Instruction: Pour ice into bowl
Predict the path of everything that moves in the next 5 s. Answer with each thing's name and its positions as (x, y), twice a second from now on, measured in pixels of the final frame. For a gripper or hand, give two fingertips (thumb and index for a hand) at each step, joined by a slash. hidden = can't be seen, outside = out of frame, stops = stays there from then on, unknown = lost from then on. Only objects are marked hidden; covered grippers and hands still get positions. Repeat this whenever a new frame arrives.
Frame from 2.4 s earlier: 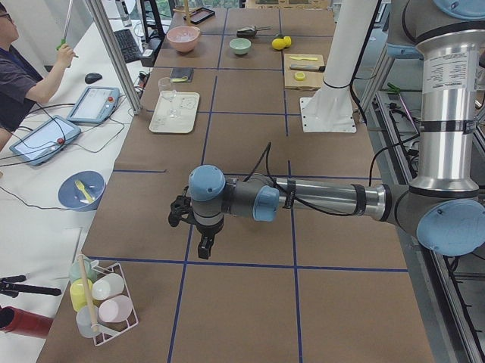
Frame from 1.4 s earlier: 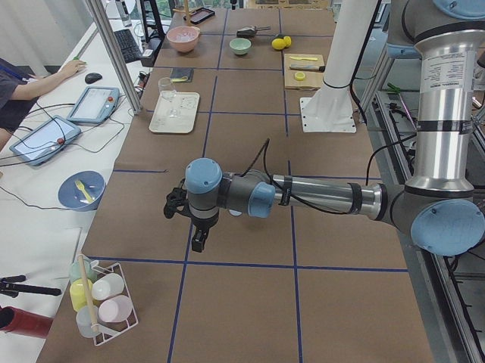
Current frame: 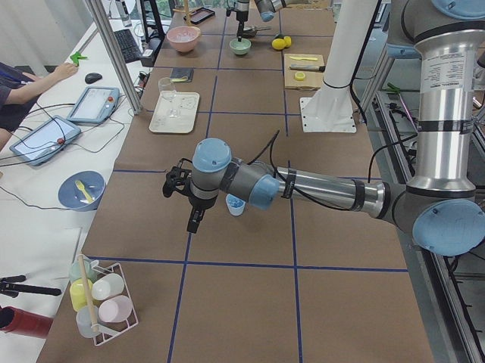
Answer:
green bowl: (240, 46) (240, 46) (239, 47) (236, 48) (233, 50) (235, 76) (237, 102) (239, 126) (237, 128) (236, 131) (234, 132)
black computer mouse: (93, 77) (93, 77) (97, 76) (105, 75) (112, 74) (112, 74) (112, 74) (112, 73) (110, 72) (108, 72) (105, 72)
human hand on the right: (72, 64)/(78, 68) (73, 67)/(79, 72) (75, 72)/(82, 76) (79, 78)/(86, 79) (82, 84)/(91, 82) (91, 82)/(100, 79) (100, 81)/(110, 76) (108, 79)/(118, 74) (106, 79)/(116, 73) (104, 78)/(114, 72) (100, 78)/(110, 72)
robot's left gripper: (193, 229)/(203, 205) (198, 224)/(208, 201) (211, 224)/(220, 201) (215, 208)/(221, 187) (228, 199)/(231, 179) (241, 200)/(242, 181) (247, 208)/(248, 189) (245, 216)/(246, 197) (242, 217)/(243, 199) (239, 216)/(240, 199) (237, 214)/(238, 196)
robot's right gripper: (241, 42)/(242, 38) (242, 46)/(243, 41) (242, 46)/(243, 45) (241, 42)/(241, 42) (237, 48)/(237, 48) (246, 77)/(246, 77) (246, 105)/(246, 105) (245, 122)/(245, 121) (240, 125)/(240, 125) (238, 129)/(242, 122) (240, 125)/(246, 116)

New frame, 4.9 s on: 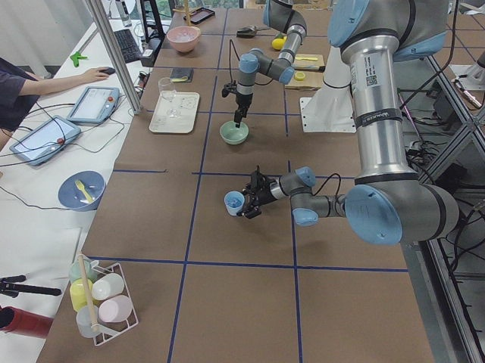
light blue cup: (234, 203) (234, 203) (233, 206) (227, 193) (221, 180) (215, 164) (213, 136) (217, 137) (221, 138) (226, 138) (229, 137)
black computer mouse: (107, 71) (98, 74) (95, 75) (91, 73) (87, 70) (83, 68) (84, 69) (83, 68) (83, 68) (89, 73) (92, 75)
human hand on the right: (102, 78)/(112, 72) (94, 80)/(104, 74) (92, 80)/(102, 76) (88, 79)/(95, 73) (85, 77)/(89, 70) (82, 76)/(83, 67) (82, 76)/(84, 67) (83, 75)/(86, 68) (84, 75)/(89, 68) (89, 78)/(96, 73) (91, 80)/(99, 75)
robot's left gripper: (237, 214)/(238, 197) (237, 216)/(238, 198) (233, 220)/(234, 202) (227, 214)/(229, 198) (218, 200)/(221, 188) (210, 175)/(215, 165) (206, 142)/(212, 132) (204, 140)/(210, 131) (214, 145)/(217, 138) (222, 145)/(225, 142) (224, 141)/(227, 143)
robot's right gripper: (239, 127)/(245, 118) (245, 113)/(250, 103) (244, 100)/(247, 91) (240, 96)/(244, 87) (240, 96)/(243, 87) (243, 92)/(245, 83) stops

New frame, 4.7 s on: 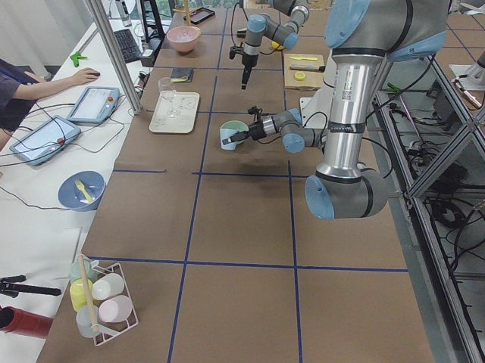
light blue cup: (228, 138) (229, 135) (230, 132) (230, 128) (229, 127) (228, 126) (227, 126) (229, 126) (231, 126) (233, 130) (236, 135)
robot's left gripper: (223, 143)/(226, 142) (225, 136)/(228, 141) (224, 129)/(228, 138) (223, 123)/(227, 135) (222, 122)/(226, 134) (222, 120)/(225, 133) (221, 120)/(224, 133) (221, 120)/(224, 133) (222, 120)/(227, 132) (226, 124)/(233, 132) (230, 135)/(236, 137)

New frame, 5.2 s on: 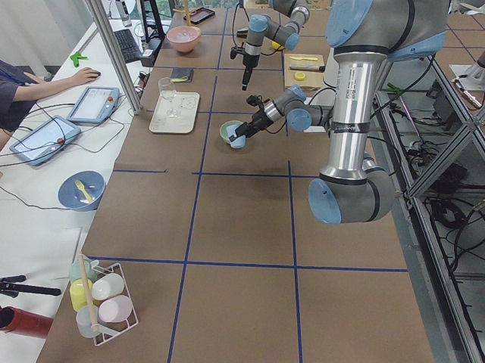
light blue cup: (236, 137) (236, 156) (236, 176) (233, 188) (230, 197) (230, 200) (231, 201) (232, 202) (233, 204) stops
human hand on the right: (92, 80)/(101, 74) (91, 80)/(100, 74) (91, 80)/(100, 74) (84, 71)/(91, 69) (73, 58)/(79, 63) (69, 53)/(75, 58) (67, 50)/(73, 55) stops
robot's left gripper: (230, 141)/(236, 142) (229, 160)/(235, 156) (229, 185)/(235, 175) (229, 202)/(234, 190) (225, 208)/(228, 195) (225, 212)/(228, 199) (226, 211)/(228, 198) (227, 214)/(230, 196) (228, 215)/(231, 197) (234, 216)/(238, 198) (239, 212)/(244, 194)
robot's right gripper: (245, 91)/(248, 83) (246, 91)/(249, 84) (246, 91)/(249, 84) (246, 91)/(249, 84) (246, 91)/(249, 84) (246, 91)/(249, 83) (246, 90)/(249, 83) (246, 90)/(249, 83) (246, 91)/(249, 83) (243, 96)/(247, 89) (234, 112)/(238, 103)

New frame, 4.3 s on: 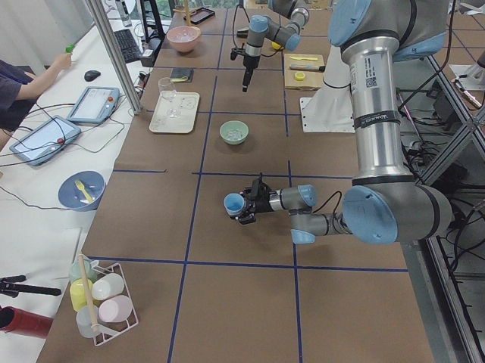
green bowl: (234, 132) (234, 132) (234, 132) (234, 132) (234, 132) (234, 129) (234, 126) (231, 107) (234, 87) (236, 67) (239, 51)
green-handled reacher stick: (84, 36) (84, 36) (83, 36) (82, 37) (81, 39) (81, 40) (81, 41) (80, 42) stops
human hand on the right: (67, 54)/(72, 58) (66, 52)/(71, 57) (65, 50)/(70, 55) (64, 53)/(70, 57) (63, 55)/(70, 61) (63, 55)/(69, 61) (63, 55)/(69, 61) (61, 59)/(68, 64) stops
robot's left gripper: (231, 216)/(234, 198) (237, 215)/(242, 196) (241, 211)/(247, 193) (245, 214)/(250, 196) (253, 208)/(259, 189) (251, 202)/(259, 183) (241, 193)/(250, 175) (208, 194)/(224, 180) (181, 192)/(199, 178) (186, 220)/(200, 198) (188, 227)/(202, 205)
robot's right gripper: (246, 92)/(248, 85) (238, 105)/(242, 97) (231, 118)/(235, 109) (234, 125)/(238, 116) (238, 129)/(242, 119) (239, 128)/(240, 125) (238, 123)/(238, 123) (235, 103)/(235, 102) (236, 76)/(236, 76) (236, 56)/(236, 56) (242, 49)/(242, 49)

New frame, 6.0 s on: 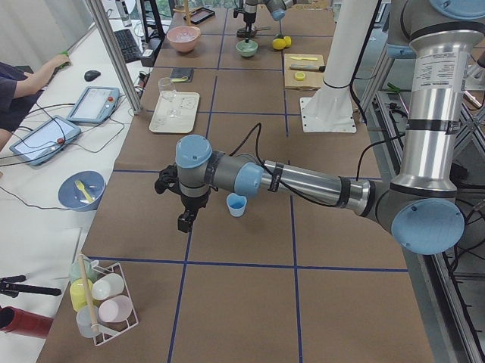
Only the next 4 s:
green-handled reacher stick: (80, 40) (78, 42) (77, 42) (77, 41) (78, 42) (79, 46) (78, 47) (71, 41) (64, 34)
human hand on the right: (64, 55)/(70, 60) (58, 57)/(64, 60) (58, 55)/(65, 59) (60, 53)/(66, 57) (61, 54)/(68, 58) (64, 62)/(70, 66) (65, 67)/(72, 72) stops
robot's left gripper: (189, 230)/(202, 208) (189, 231)/(202, 209) (190, 234)/(203, 211) (192, 238)/(204, 215) (195, 255)/(205, 230) (200, 263)/(209, 236) stops
robot's right gripper: (248, 43)/(249, 42) (243, 26)/(242, 19) (242, 9)/(241, 3) (243, 1)/outside stops

